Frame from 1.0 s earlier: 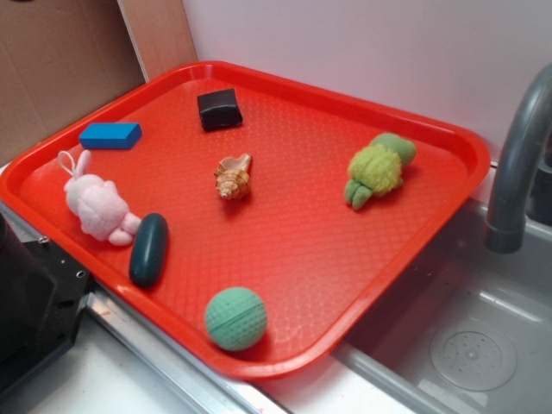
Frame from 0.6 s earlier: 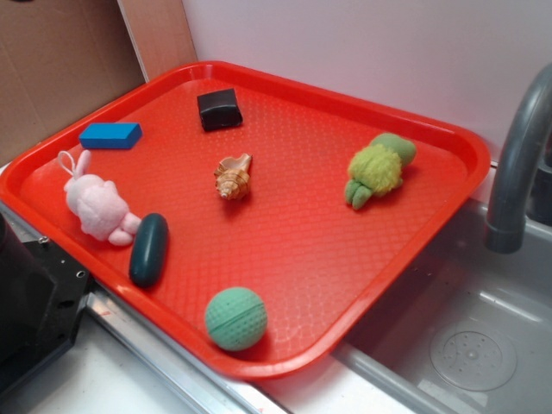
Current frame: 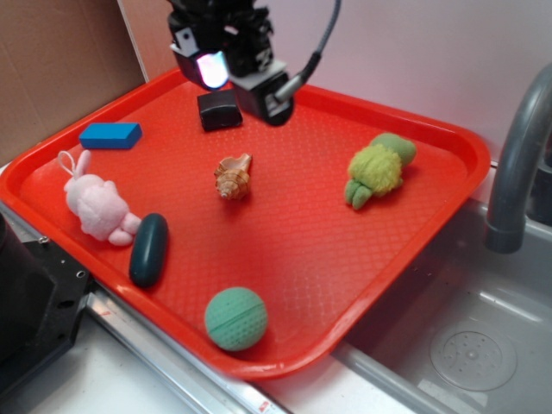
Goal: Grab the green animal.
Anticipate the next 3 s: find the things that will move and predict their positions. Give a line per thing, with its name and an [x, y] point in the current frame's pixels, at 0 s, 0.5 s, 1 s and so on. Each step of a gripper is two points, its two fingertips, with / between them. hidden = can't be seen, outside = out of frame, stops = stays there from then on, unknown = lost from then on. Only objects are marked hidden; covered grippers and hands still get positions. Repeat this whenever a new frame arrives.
green plush turtle: [379, 167] [379, 167] [380, 167] [394, 166] [321, 118] [225, 67] [135, 48]
robot's right gripper: [235, 67]/[284, 88] [248, 70]/[301, 85] [351, 129]/[415, 137] [401, 162]/[455, 169] [368, 125]/[407, 138] [236, 45]/[266, 64] [147, 33]/[179, 45]

